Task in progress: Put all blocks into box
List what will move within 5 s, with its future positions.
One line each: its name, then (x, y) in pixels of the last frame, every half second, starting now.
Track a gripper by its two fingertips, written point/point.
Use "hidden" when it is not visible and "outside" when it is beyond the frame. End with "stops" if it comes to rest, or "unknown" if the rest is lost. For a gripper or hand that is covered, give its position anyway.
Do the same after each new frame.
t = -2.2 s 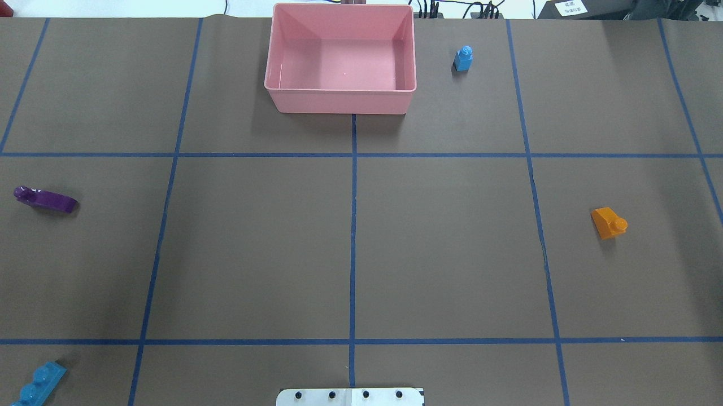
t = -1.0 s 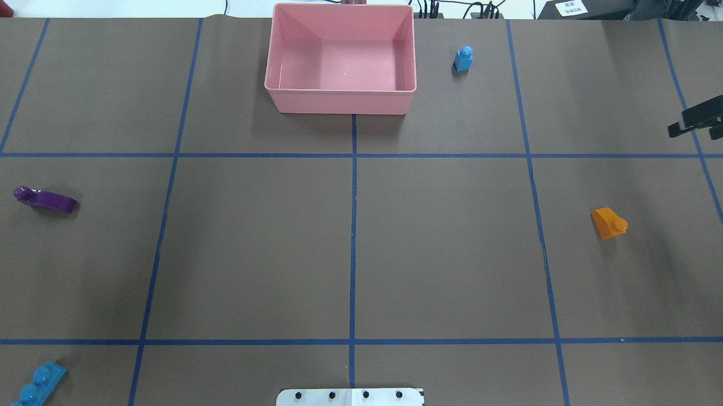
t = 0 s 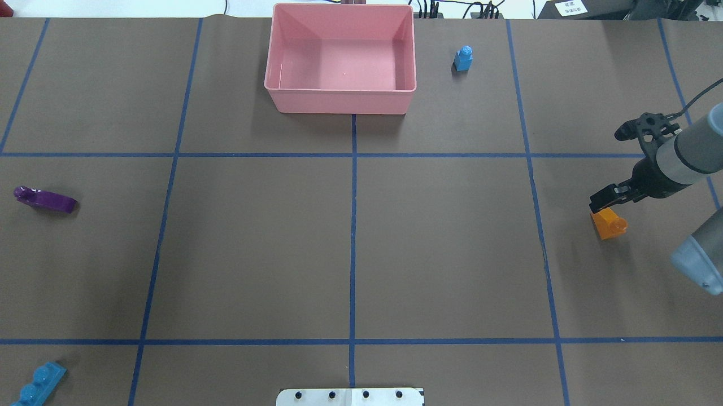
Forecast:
orange block: (609, 223) (609, 223) (609, 223) (612, 217) (617, 201) (617, 167) (593, 132) (549, 105) (505, 78) (461, 50) (434, 36)
robot's left gripper: outside outside outside outside outside outside outside outside outside/(16, 192) (23, 174)/(36, 207) (27, 175)/(34, 209)
robot's right gripper: (593, 209)/(630, 199) (588, 227)/(624, 216) (594, 232)/(623, 223) (597, 231)/(616, 226) (612, 209)/(625, 206) (614, 173)/(627, 173) (583, 134)/(597, 136) (540, 106)/(555, 110) (491, 78)/(508, 83) (447, 45)/(464, 52) (410, 23)/(428, 31)

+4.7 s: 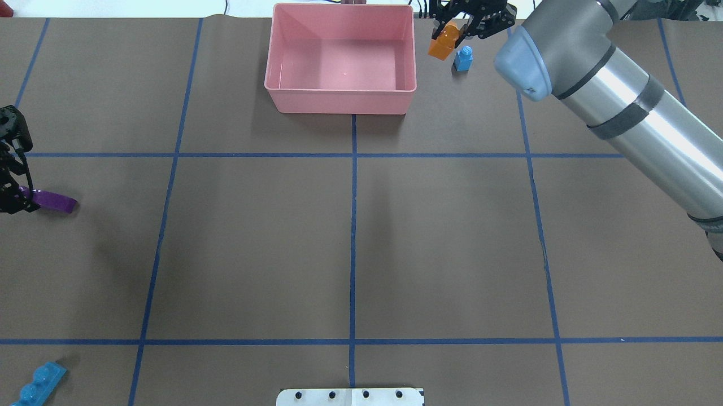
orange block: (445, 41) (428, 33) (411, 25) (398, 19) (393, 20) (392, 19) (389, 20) (380, 40) (370, 60) (358, 79) (348, 83)
purple block: (46, 200) (46, 200) (46, 200) (46, 200) (47, 199) (50, 194) (58, 181) (79, 150) (101, 120) (125, 87) (175, 31)
robot's left gripper: (25, 175)/(35, 209) (27, 175)/(33, 209) (31, 174)/(36, 208) (32, 178)/(37, 211) (30, 182)/(36, 213) (36, 191)/(39, 209) (40, 189)/(44, 201) (62, 176)/(67, 187) (90, 142)/(98, 151) (106, 103)/(116, 111) (164, 49)/(177, 53)
robot's right gripper: (434, 36)/(451, 43) (402, 19)/(419, 27) (393, 14)/(410, 22) (388, 15)/(406, 24) (384, 16)/(402, 24) (383, 16)/(401, 24) (380, 7)/(398, 16) (374, 12)/(390, 19) (371, 53)/(385, 57) (356, 51)/(376, 56) (374, 3)/(418, 12)

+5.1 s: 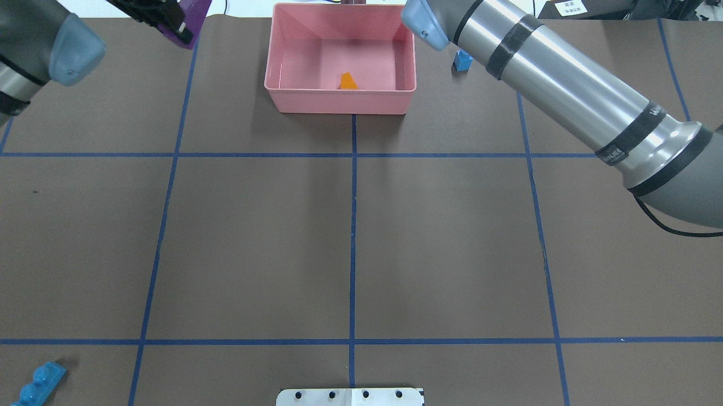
purple block: (186, 19) (274, 7) (320, 16) (340, 28) (311, 51) stops
small blue block: (463, 59) (463, 59) (463, 59) (463, 59) (463, 59) (463, 59) (463, 54) (459, 35) (427, 48) (395, 60) (372, 63)
robot's left gripper: (179, 39)/(192, 42) (267, 19)/(281, 22) (311, 41)/(325, 45) (325, 55)/(339, 58) (323, 54)/(355, 61) (323, 50)/(362, 58) (326, 42)/(366, 50) (285, 36)/(326, 40) (175, 71)/(214, 75) (86, 139)/(123, 149) (29, 194)/(68, 210)
robot's right gripper: outside/(432, 5) outside (476, 34)/(514, 31) (465, 55)/(501, 50) (451, 62)/(486, 56) (451, 60)/(483, 53) (459, 58)/(472, 56) (454, 25)/(468, 23) outside (377, 10)/(393, 10) (351, 26)/(385, 26)

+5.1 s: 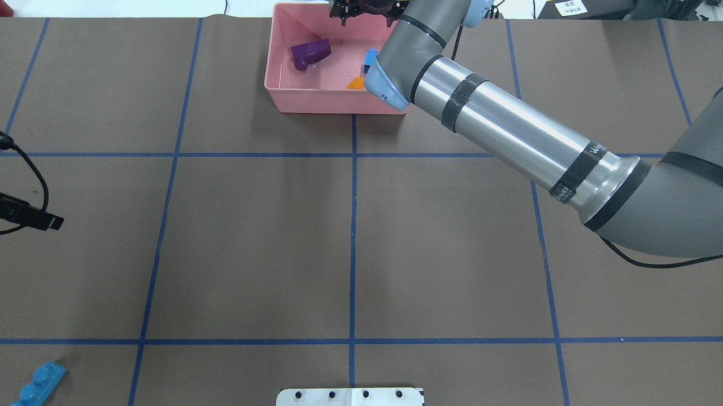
long blue block: (37, 388) (37, 388) (37, 388) (37, 388) (37, 388) (37, 388) (40, 389) (45, 390) (73, 322) (106, 241) (154, 155)
robot's left gripper: (21, 206)/(61, 222) outside/(22, 292) outside/(25, 351) (5, 357)/(43, 382) (15, 367)/(49, 393) (16, 380)/(47, 405) (28, 391)/(43, 403) (35, 391)/(48, 400) (55, 349)/(69, 355) (94, 247)/(107, 250) (149, 150)/(161, 150)
robot's right gripper: (347, 22)/(385, 23) outside/(393, 4) (417, 12)/(466, 15) (496, 43)/(544, 37) (520, 56)/(567, 48) (521, 56)/(569, 47) (521, 56)/(569, 48) (527, 60)/(574, 52) (560, 82)/(606, 72) (604, 121)/(649, 110) (663, 169)/(708, 156)

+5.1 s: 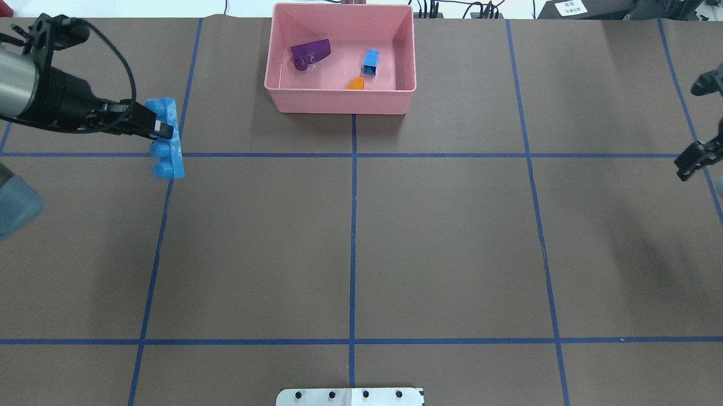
long blue block: (165, 138) (208, 80) (236, 46) (275, 10) (295, 11) (302, 19) (302, 19) (301, 20) (300, 20) (305, 17) (326, 31)
robot's left gripper: (159, 137)/(172, 136) (201, 80)/(214, 75) (225, 45)/(239, 38) outside (282, 0)/outside (287, 6)/outside (287, 6)/outside (287, 5)/outside (286, 6)/(302, 0) (292, 1)/outside (309, 15)/(324, 10)
robot's right gripper: (680, 177)/outside outside outside outside outside outside outside outside outside outside outside

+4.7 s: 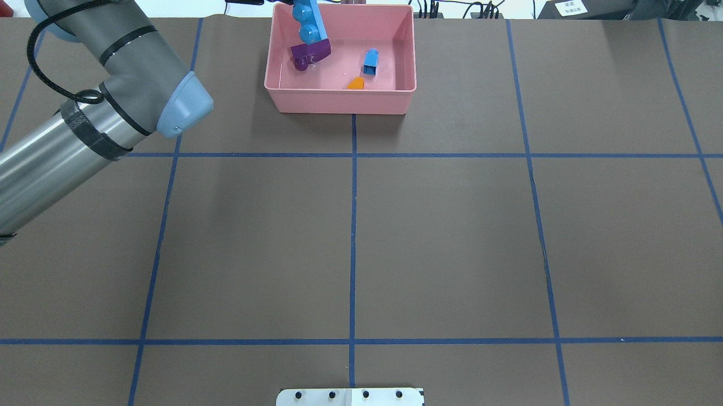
long blue block: (307, 16) (334, 35) (349, 37) (346, 55) (351, 60) stops
green block: hidden hidden hidden hidden (721, 90) (588, 51) (489, 37) (407, 33) (363, 38) (328, 84) (319, 87)
robot's left gripper: (294, 0)/outside (322, 25)/(338, 21) (334, 20)/(348, 16) (310, 20)/(342, 9) (283, 19)/(324, 4) (214, 12)/(260, 0) (144, 24)/(192, 20) (94, 53)/(143, 55) (25, 96)/(77, 105) outside/(35, 145) outside/(9, 169)
robot's right gripper: outside outside outside outside outside (570, 41)/(590, 39) (438, 5)/(456, 5) (380, 16)/(396, 15) (354, 26)/(375, 25) (350, 5)/(393, 7) outside

